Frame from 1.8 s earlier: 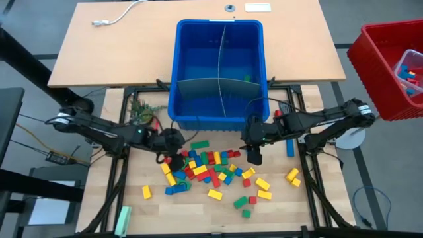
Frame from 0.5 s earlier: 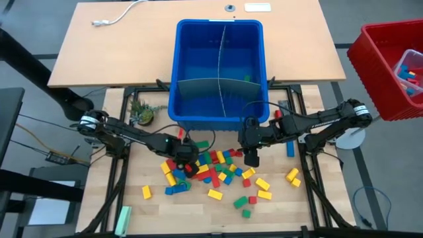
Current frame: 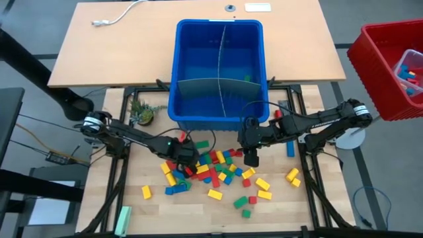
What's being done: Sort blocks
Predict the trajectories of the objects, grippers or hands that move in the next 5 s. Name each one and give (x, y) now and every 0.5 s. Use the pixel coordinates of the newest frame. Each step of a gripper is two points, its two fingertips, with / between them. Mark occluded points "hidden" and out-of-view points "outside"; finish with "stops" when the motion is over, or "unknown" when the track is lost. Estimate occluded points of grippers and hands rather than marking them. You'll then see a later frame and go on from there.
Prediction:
green cube: hidden hidden hidden (206, 120) (227, 60) (237, 51) (225, 75) hidden hidden hidden hidden
robot's left gripper: (186, 157)/(191, 164) (188, 160)/(191, 165) (190, 154)/(191, 155) (202, 120)/(203, 122) (227, 64)/(228, 65) (236, 54)/(239, 56) (229, 46)/(234, 53) (213, 71)/(216, 81) (188, 118)/(191, 128) (183, 168)/(183, 177) (179, 177)/(184, 183)

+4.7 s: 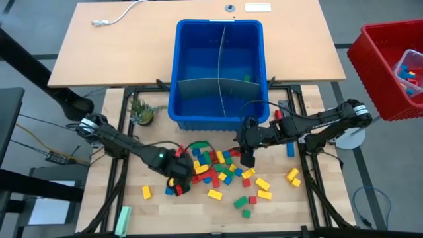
green arch block: hidden hidden hidden (188, 182) (188, 182) (187, 182) (187, 182) (188, 182) (195, 180) (201, 172) (221, 112)
green cube: (218, 168) (219, 168) (220, 167) (220, 167) (220, 167) (220, 167) (220, 167) (221, 167) (230, 165) stops
green rectangular block: (228, 173) (229, 173) (229, 173) (229, 173) (229, 173) (229, 173) (229, 173) (229, 173) (236, 173) stops
yellow rectangular block: (171, 179) hidden hidden hidden hidden hidden hidden hidden hidden (161, 178) (161, 178)
red rectangular block: (194, 177) (194, 176) (195, 176) (196, 176) (195, 176) (195, 176) (195, 176) (196, 176) (204, 178) stops
red rectangular block: (204, 175) (204, 175) (205, 175) (205, 175) (205, 175) (205, 175) (205, 175) (206, 175) (213, 175) stops
long red block: (214, 178) (215, 177) (215, 177) (215, 177) (215, 177) (215, 177) (215, 177) (215, 177) (223, 175) stops
yellow rectangular block: (201, 169) (202, 169) (202, 169) (203, 168) (203, 168) (204, 168) (204, 168) (204, 168) (211, 165) stops
small blue block: (207, 180) (207, 180) (207, 180) (207, 180) (207, 180) (207, 180) (207, 180) (207, 180) (213, 182) stops
yellow cube: (222, 177) (223, 176) (223, 175) (223, 175) (223, 175) (223, 175) (223, 175) (223, 175) (230, 175) stops
robot's left gripper: (180, 173)/(184, 181) (177, 178)/(182, 184) (183, 179)/(186, 183) (190, 174)/(190, 174) (192, 181)/(194, 188) (187, 186)/(189, 193) (188, 185)/(190, 193) (190, 183)/(191, 191) (197, 184)/(197, 186) (202, 176)/(203, 177) (220, 102)/(220, 104)

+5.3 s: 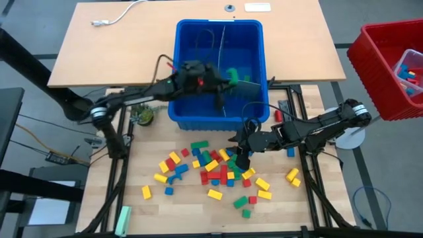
green cube: (235, 159) (235, 159) (235, 159) (235, 159) (235, 159) (235, 159) (235, 159) (235, 159) (234, 158) (232, 158) (231, 147)
robot's left gripper: (235, 82)/(235, 84) (237, 61)/(238, 63) (233, 52)/(238, 58) (217, 70)/(220, 78) (194, 105)/(197, 113) (200, 139)/(202, 147) (204, 140)/(207, 147) stops
robot's right gripper: (227, 148)/(229, 141) (226, 146)/(229, 138) (227, 146)/(229, 139) (227, 148)/(229, 141) (230, 149)/(231, 142) (235, 152)/(236, 145) (238, 161)/(240, 152) (235, 161)/(236, 153) (235, 164)/(237, 157) (232, 162)/(233, 155) (231, 160)/(231, 156)

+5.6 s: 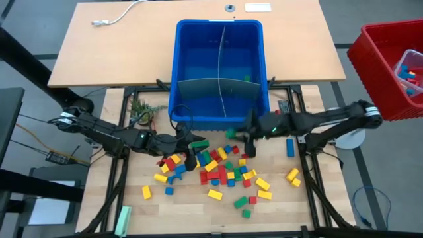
green cube: (231, 133) (243, 82) (248, 69) hidden hidden hidden hidden hidden hidden hidden hidden
green cube: (229, 165) (229, 165) (229, 165) (229, 165) (229, 165) (229, 165) (229, 165) hidden hidden (232, 129) (239, 93)
robot's right gripper: (230, 134)/(231, 129) (242, 78)/(246, 74) (246, 69)/(250, 65) (244, 71)/(251, 64) (234, 126)/(232, 117) (228, 160)/(224, 152) (231, 169)/(227, 161) (231, 167)/(226, 160) (230, 165)/(228, 160) (231, 150)/(230, 145) (238, 86)/(241, 80)

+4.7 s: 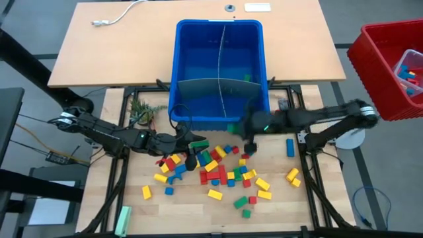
green cube: (232, 129) (244, 69) hidden hidden hidden hidden hidden hidden hidden hidden hidden
green rectangular block: (237, 174) (237, 174) (237, 174) (237, 174) (237, 174) (237, 174) (237, 174) (237, 173) (237, 171) (234, 142) (236, 95)
robot's right gripper: (231, 129)/(231, 123) (242, 70)/(246, 65) (242, 64)/(246, 60) (240, 68)/(248, 60) (235, 126)/(234, 117) (235, 162)/(232, 154) (238, 172)/(236, 165) (236, 170)/(235, 165) (236, 167)/(236, 166) (233, 146)/(233, 145) (241, 83)/(241, 82)

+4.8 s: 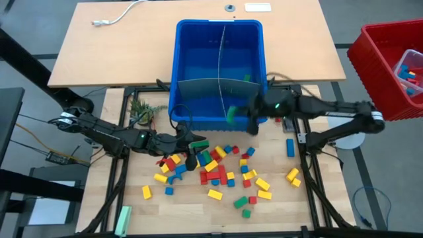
green rectangular block: (231, 114) (243, 66) (247, 71) hidden hidden hidden hidden hidden hidden hidden hidden
green rectangular block: (241, 202) (241, 202) (241, 202) (241, 202) (241, 202) (241, 202) (241, 202) (241, 202) (240, 201) (239, 200) (235, 188)
robot's right gripper: (236, 107)/(236, 107) (248, 64)/(248, 63) (251, 60)/(254, 58) (242, 87)/(244, 81) (240, 145)/(238, 139) (236, 165)/(233, 160) (237, 181)/(234, 174) (243, 203)/(238, 193) (242, 208)/(239, 198) (239, 206)/(236, 197) (236, 203)/(235, 198)

